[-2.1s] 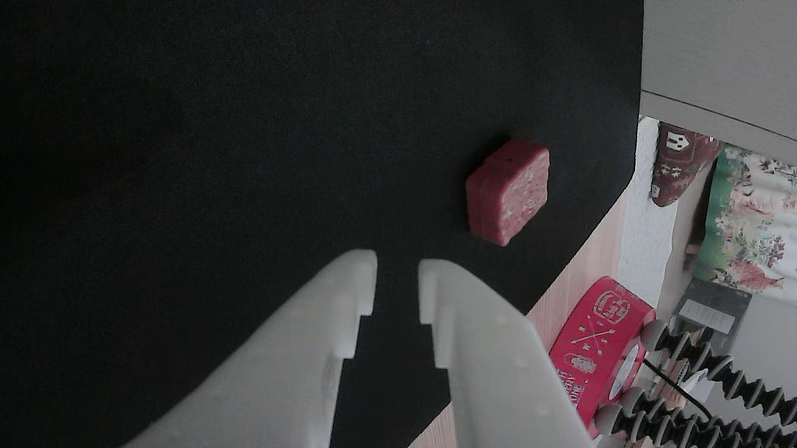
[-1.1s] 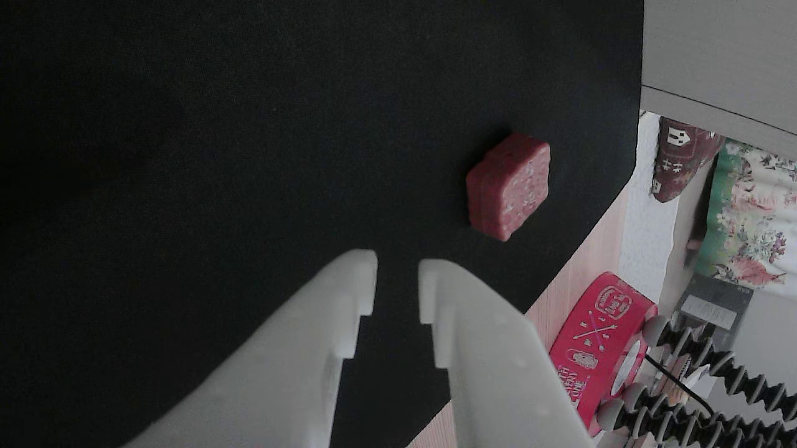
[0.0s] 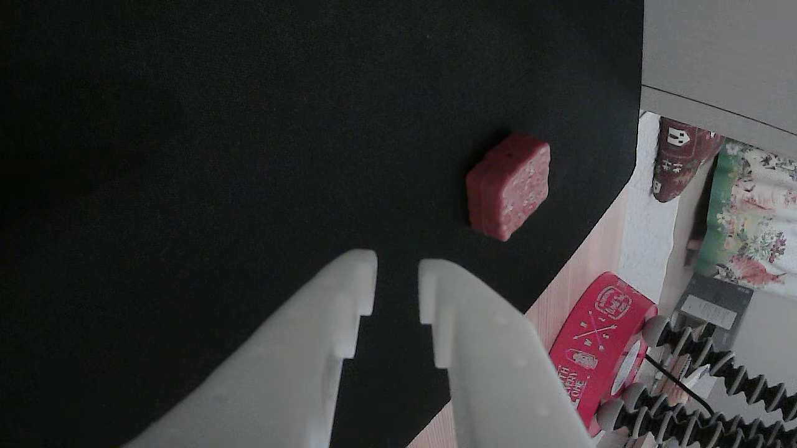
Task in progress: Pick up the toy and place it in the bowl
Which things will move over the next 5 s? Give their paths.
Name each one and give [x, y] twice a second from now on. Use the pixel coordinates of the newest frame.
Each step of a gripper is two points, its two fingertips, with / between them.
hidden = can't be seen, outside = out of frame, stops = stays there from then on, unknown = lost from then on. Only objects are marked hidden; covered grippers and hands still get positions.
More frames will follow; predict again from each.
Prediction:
pink toy meat cube: [508, 187] [508, 185] [512, 157] [374, 75] [279, 21] [231, 6] [273, 117] [331, 174] [345, 176] [348, 168] [355, 159]

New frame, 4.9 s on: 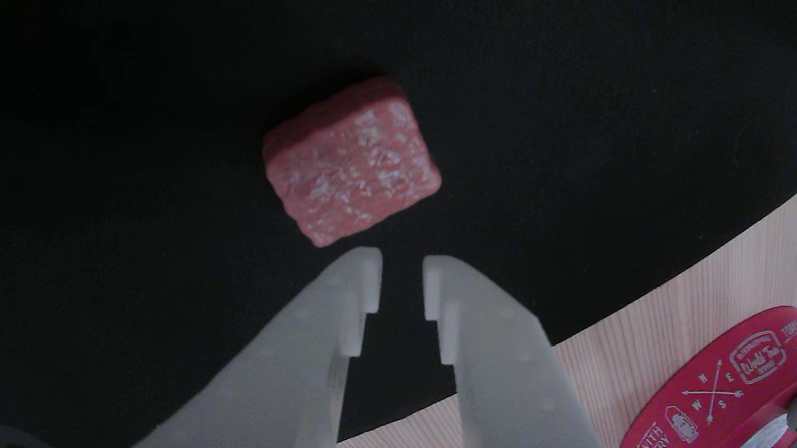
pink toy meat cube: [351, 162] [372, 146] [437, 147] [547, 173] [570, 185] [563, 258] [555, 258] [486, 248] [482, 245] [480, 247] [479, 252]
white gripper: [375, 250]/[430, 258] [378, 245]/[431, 252] [379, 243]/[596, 259] [379, 243]/[740, 275] [379, 243]/[760, 280] [377, 239]/[760, 277] [377, 236]/[758, 276] [372, 235]/[599, 249] [370, 233]/[596, 248] [368, 234]/[595, 251] [367, 237]/[595, 256]

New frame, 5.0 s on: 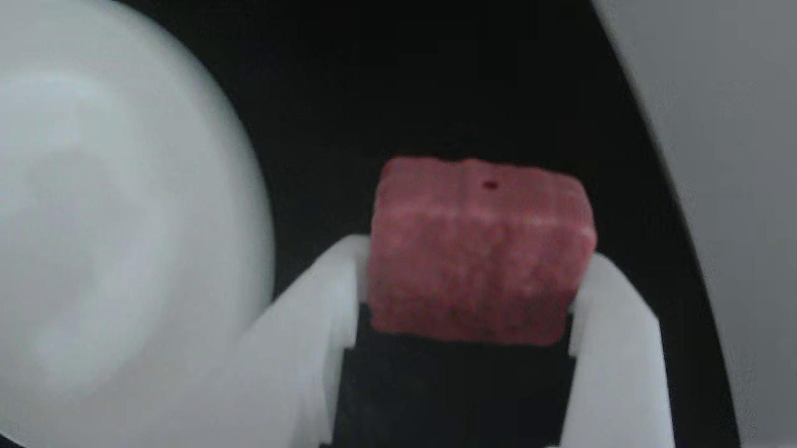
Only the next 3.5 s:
pink toy meat cube: [479, 251] [477, 263] [481, 268] [411, 141] hidden hidden hidden hidden
white gripper: [367, 236]/[595, 255] [367, 249]/[588, 274] [370, 255]/[591, 280] [369, 255]/[576, 271] [371, 266]/[439, 276] [371, 262]/[429, 272] [370, 257]/[429, 267] [370, 252]/[428, 262]

